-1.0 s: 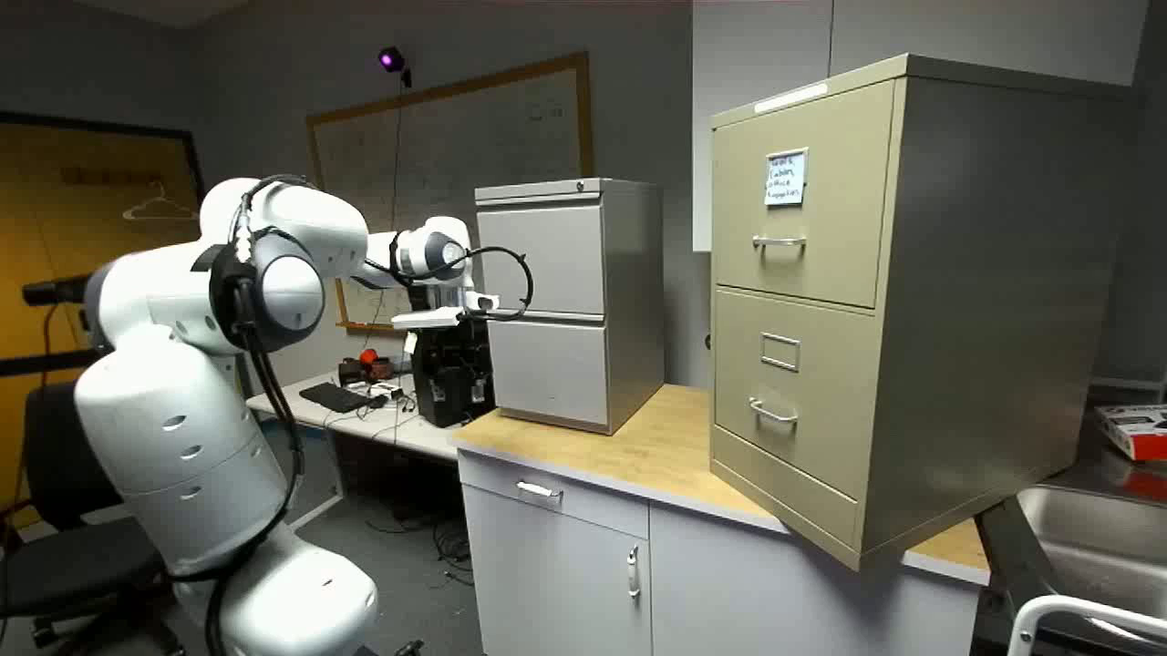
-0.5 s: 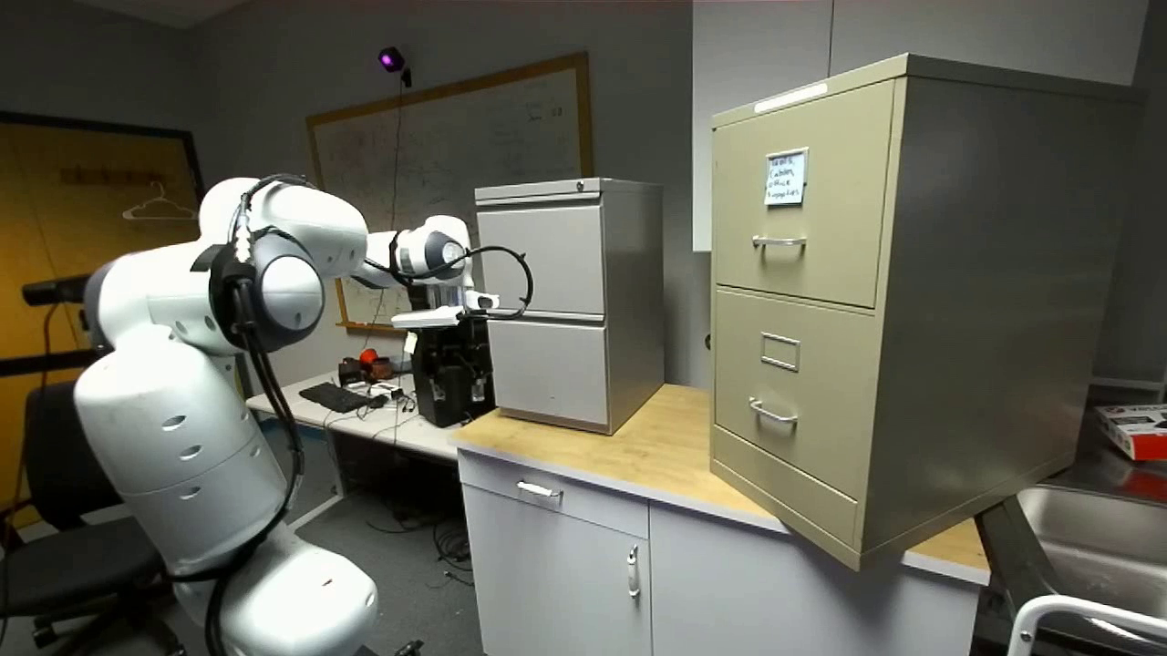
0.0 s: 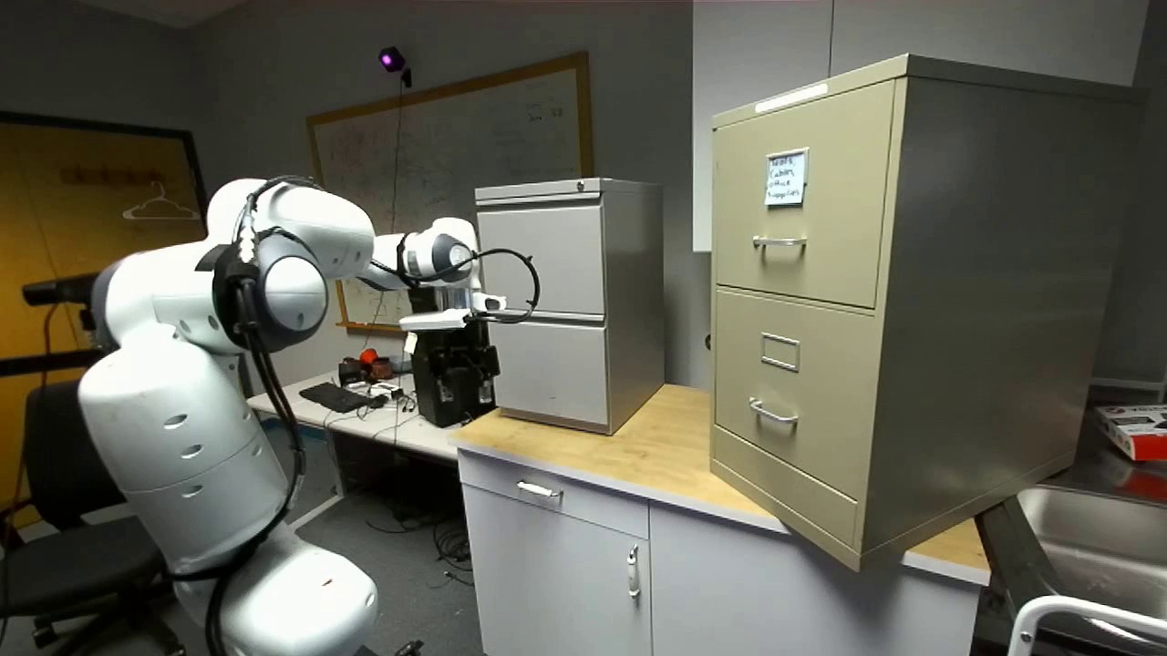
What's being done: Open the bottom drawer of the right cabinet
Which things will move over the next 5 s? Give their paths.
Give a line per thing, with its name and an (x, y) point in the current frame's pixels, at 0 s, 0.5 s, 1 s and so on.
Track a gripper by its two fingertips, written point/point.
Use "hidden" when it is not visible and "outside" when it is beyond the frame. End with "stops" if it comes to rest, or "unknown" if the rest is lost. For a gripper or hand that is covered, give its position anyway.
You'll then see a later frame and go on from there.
gripper: (485, 396)/(450, 396) (535, 410)/(504, 403) (592, 431)/(566, 414) (641, 449)/(621, 420) (675, 453)/(660, 416) (674, 447)/(660, 408) (691, 446)/(677, 406) (742, 418)/(729, 375) (779, 406)/(764, 365) (809, 417)/(793, 377) (810, 421)/(794, 382)

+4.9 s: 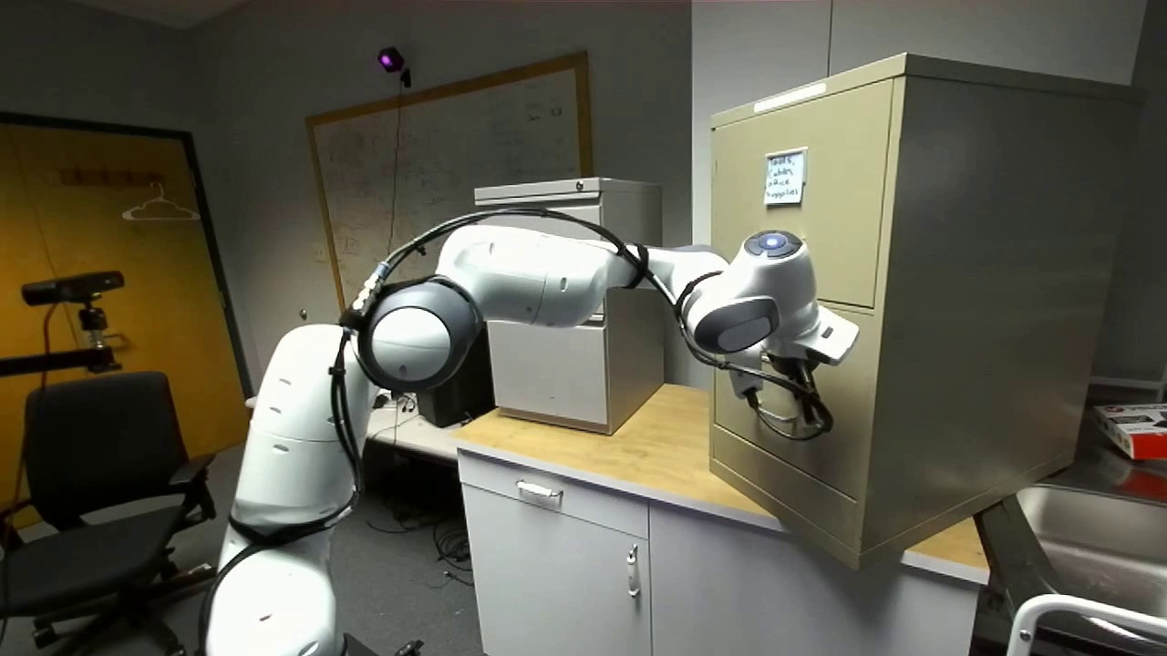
gripper: (812, 421)/(795, 381) (797, 434)/(782, 395) (795, 434)/(782, 395) (792, 462)/(779, 423) (791, 462)/(779, 423) (787, 439)/(780, 422) stops

